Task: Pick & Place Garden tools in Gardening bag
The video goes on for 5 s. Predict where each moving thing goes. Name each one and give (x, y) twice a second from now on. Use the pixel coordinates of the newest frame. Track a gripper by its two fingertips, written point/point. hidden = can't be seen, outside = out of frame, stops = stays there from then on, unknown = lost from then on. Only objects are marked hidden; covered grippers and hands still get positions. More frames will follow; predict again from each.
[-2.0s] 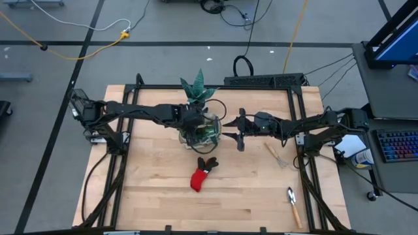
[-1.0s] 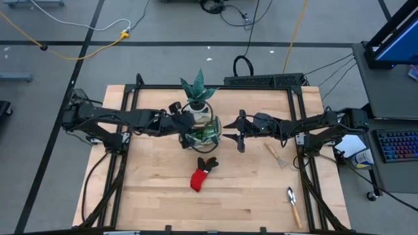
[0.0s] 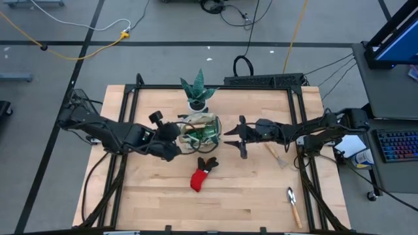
robot's left gripper: (179, 127)/(179, 127) (170, 123)/(170, 123) (170, 129)/(170, 129) (173, 125)/(173, 126) stops
robot's right gripper: (223, 141)/(223, 134) (230, 145)/(229, 138) (237, 148)/(237, 141) (244, 148)/(245, 142) (249, 148)/(249, 142) (256, 149)/(257, 143) (265, 150)/(266, 144) (271, 150)/(273, 145) (270, 150)/(274, 145) stops

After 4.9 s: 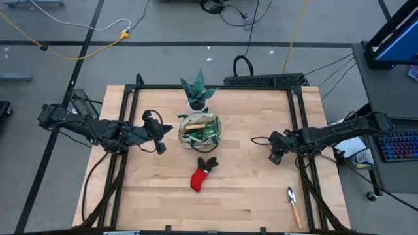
small rake with wooden handle: (277, 155) (278, 155) (277, 153) (270, 151) (259, 151) (249, 155) (244, 159) (239, 161) (238, 161) (236, 160) (235, 159)
robot's left gripper: (173, 126)/(174, 127) (173, 126)/(174, 127) (173, 126)/(174, 127) (174, 126)/(174, 127) (176, 124)/(176, 125) (188, 132)/(188, 133) (204, 135)/(203, 140) (222, 141)/(220, 148) (224, 150)/(221, 156) stops
robot's right gripper: (272, 151)/(274, 148) (272, 150)/(273, 148) (270, 150)/(272, 148) (258, 153)/(259, 151) (249, 152)/(249, 150) (243, 151)/(243, 150) (237, 154)/(237, 153) (229, 158)/(229, 157) (227, 155)/(227, 154) stops

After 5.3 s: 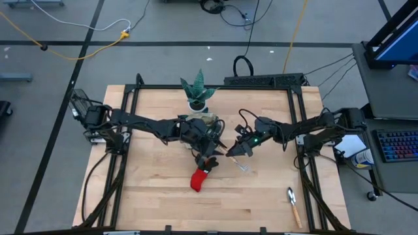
small rake with wooden handle: (234, 159) (233, 156) (233, 157) (228, 154) (222, 150) (215, 144) (208, 138) (201, 131) (200, 130) (205, 130) (210, 131)
robot's left gripper: (227, 149)/(223, 155) (226, 150)/(224, 153) (224, 151)/(223, 153) (222, 146)/(221, 149) (217, 148)/(216, 151) (205, 142)/(205, 145) (194, 135)/(195, 138) (192, 130)/(193, 133) (189, 129)/(190, 132) (196, 128)/(197, 131) (201, 132)/(202, 135)
robot's right gripper: (225, 154)/(225, 153) (225, 153)/(225, 152) (224, 145)/(224, 143) (224, 139)/(224, 136) stops

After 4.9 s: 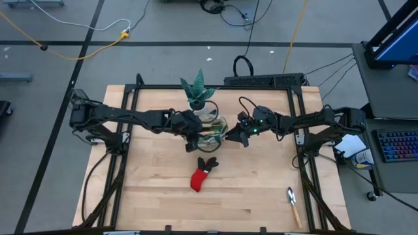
robot's left gripper: (202, 132)/(202, 135) (202, 131)/(202, 134) (201, 133)/(202, 136) (201, 131)/(201, 136) (201, 129)/(201, 135) (201, 129)/(201, 135) (202, 126)/(203, 132) (203, 130)/(204, 136) (210, 137)/(210, 143) (209, 147)/(209, 154) (209, 146)/(209, 153)
robot's right gripper: (225, 138)/(225, 134) (225, 138)/(225, 134) (225, 138)/(225, 134) (225, 138)/(225, 134) (225, 138)/(225, 134) (225, 139)/(225, 134) (226, 148)/(225, 143) (232, 167)/(230, 162) (239, 184)/(237, 178) (246, 187)/(245, 181) (256, 190)/(257, 185)

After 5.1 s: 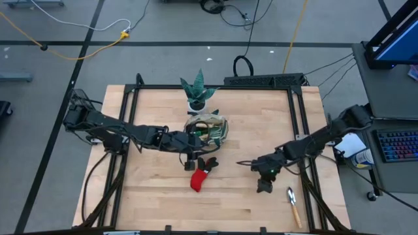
robot's left gripper: (209, 145)/(209, 152) (209, 145)/(208, 152) (209, 143)/(209, 150) (210, 137)/(209, 144) (209, 130)/(210, 137) stops
robot's right gripper: (257, 192)/(258, 188) (277, 204)/(283, 202) (289, 211)/(296, 209) (294, 211)/(301, 209) (293, 207)/(300, 206) (296, 205)/(303, 203) (297, 209)/(304, 206) (295, 205)/(301, 201) (282, 202)/(287, 197) (290, 210)/(296, 206) (297, 212)/(302, 207)

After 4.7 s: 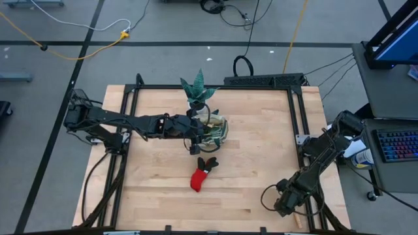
narrow trowel with wooden handle: (295, 207) (295, 207) (295, 206) (293, 206) hidden hidden hidden (250, 171) (244, 156) (235, 141) (217, 125)
robot's left gripper: (211, 128)/(212, 134) (211, 128)/(212, 134) (211, 128)/(212, 134) (211, 128)/(212, 134) (211, 128)/(212, 134) (211, 128)/(212, 134) (211, 128)/(212, 134) (211, 128)/(212, 134) (210, 127)/(211, 134) (205, 116)/(207, 122) (200, 113)/(203, 120)
robot's right gripper: (293, 211)/(299, 207) (294, 210)/(300, 205) (295, 209)/(299, 205) (289, 206)/(290, 204) (277, 198)/(278, 197) (266, 188)/(267, 186) (256, 180)/(256, 178) (246, 174)/(246, 172) (234, 157)/(234, 155) (225, 144)/(225, 142) (217, 127)/(217, 124)

